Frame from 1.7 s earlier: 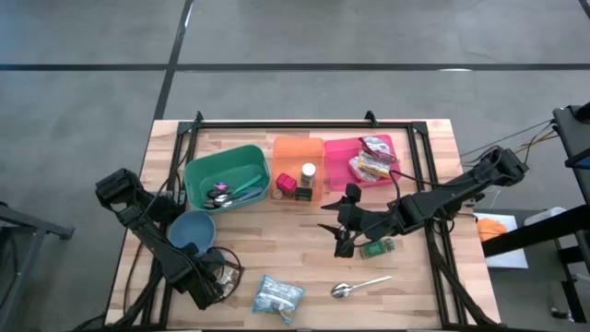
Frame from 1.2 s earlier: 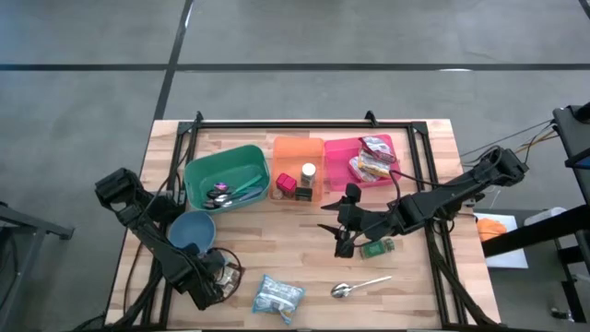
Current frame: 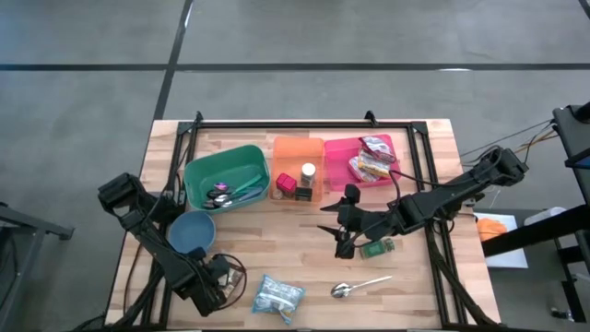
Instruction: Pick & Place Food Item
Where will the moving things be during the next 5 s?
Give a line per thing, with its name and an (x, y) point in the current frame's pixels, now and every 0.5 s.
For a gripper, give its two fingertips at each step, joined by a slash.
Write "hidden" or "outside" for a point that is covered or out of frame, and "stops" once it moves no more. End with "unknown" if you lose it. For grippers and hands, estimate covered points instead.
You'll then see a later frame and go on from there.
robot's left gripper: (213, 279)/(213, 279) (214, 281)/(215, 284) (210, 266)/(217, 272) (214, 268)/(217, 271) (219, 269)/(219, 269) (227, 268)/(227, 268) (236, 224)/(236, 224) (237, 191)/(237, 191) (242, 213)/(243, 219) (245, 217)/(245, 229) (243, 219)/(242, 229)

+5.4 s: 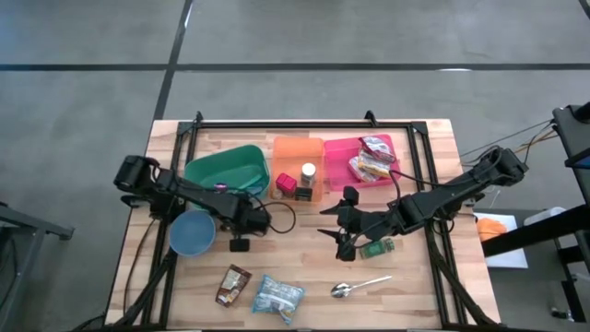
utensil with light blue handle: (242, 228) (238, 209) (235, 190) (232, 172) (232, 177) (233, 181) (234, 186) stops
robot's left gripper: (242, 225)/(242, 226) (244, 214)/(244, 215) (229, 164)/(230, 165) (232, 175)/(233, 176) (232, 179)/(233, 180) (234, 185)/(234, 186) (232, 183)/(236, 192) (232, 186)/(239, 197) (221, 246)/(227, 259) (228, 278)/(235, 290) (229, 283)/(236, 295)

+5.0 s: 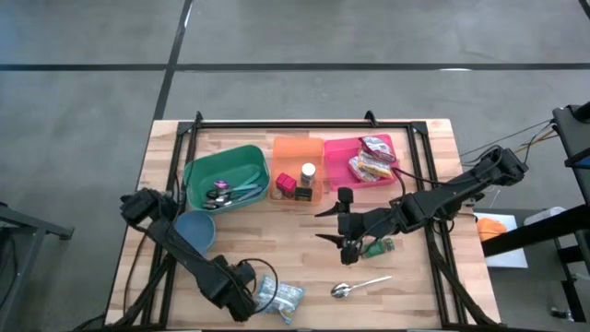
brown food packet: hidden hidden hidden (246, 301) (247, 293) (245, 299) (245, 302) (247, 305) (248, 304) (245, 284) (270, 203)
robot's left gripper: (229, 283)/(236, 295) (229, 285)/(234, 294) (231, 292)/(231, 293) (242, 304)/(242, 304) (248, 299)/(248, 299) (246, 305)/(246, 305) (244, 309)/(244, 310) (243, 312)/(243, 312) (247, 307)/(239, 319) (238, 269)/(234, 285) (231, 231)/(232, 246)
robot's right gripper: (315, 234)/(315, 218) (315, 235)/(315, 218) (315, 235)/(315, 218) (312, 271)/(305, 256) (278, 294)/(270, 282) (267, 299)/(258, 289) (259, 302)/(253, 296) (257, 302)/(257, 302) (259, 299)/(259, 299) (260, 277)/(260, 277) (283, 201)/(283, 201)

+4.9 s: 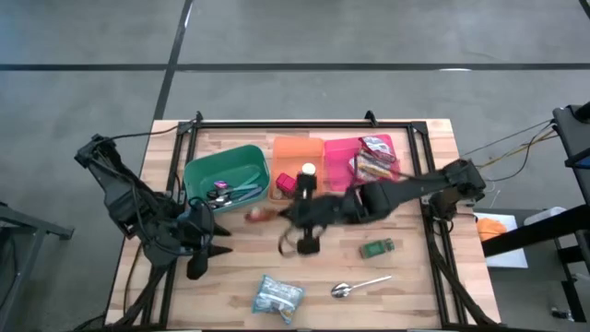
brown food packet: (265, 215) (291, 156) (300, 146) (299, 149) (298, 152) (297, 155) (297, 155) (298, 156) (299, 156) hidden hidden
robot's left gripper: (232, 236)/(232, 251) (229, 227)/(229, 243) (230, 217)/(232, 232) stops
robot's right gripper: (278, 217)/(278, 217) (299, 157)/(299, 157) (306, 140)/(306, 140) (315, 145)/(315, 145) (312, 152)/(312, 152) (310, 158)/(310, 158) (310, 159)/(310, 159) (311, 160)/(311, 160) (313, 161)/(313, 161) (313, 168)/(313, 158) (315, 157)/(316, 144)

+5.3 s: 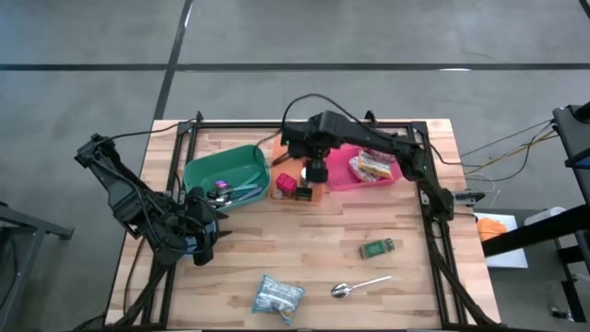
robot's right gripper: (314, 163)/(315, 149) (308, 219)/(305, 204) (330, 246)/(326, 231) (351, 249)/(350, 234) (371, 256)/(370, 242) (370, 260)/(368, 246) (367, 262)/(365, 249) (373, 257)/(373, 244) (376, 256)/(375, 243) (375, 256)/(375, 243) (369, 257)/(369, 245)

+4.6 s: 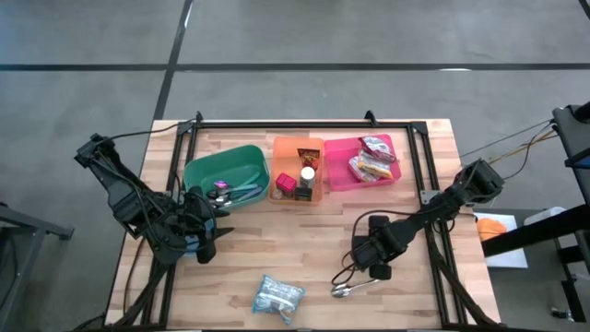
green spice bottle: hidden hidden hidden (323, 218) (312, 212) (301, 206) (293, 203) (290, 203) stops
robot's left gripper: (230, 214)/(234, 228) (234, 217)/(237, 231) (240, 213)/(244, 224) (256, 197)/(264, 204) (272, 197)/(280, 203) (273, 197)/(281, 204) (273, 196)/(286, 206) (273, 193)/(290, 203) (277, 194)/(287, 201) stops
robot's right gripper: (374, 256)/(374, 244) (367, 256)/(367, 245) (342, 239)/(344, 227) (310, 222)/(313, 209) (291, 213)/(294, 200) (290, 209)/(294, 196) (289, 207)/(293, 195) (285, 206)/(288, 194) (282, 207)/(285, 195) (280, 207)/(283, 195) (277, 212)/(282, 193)

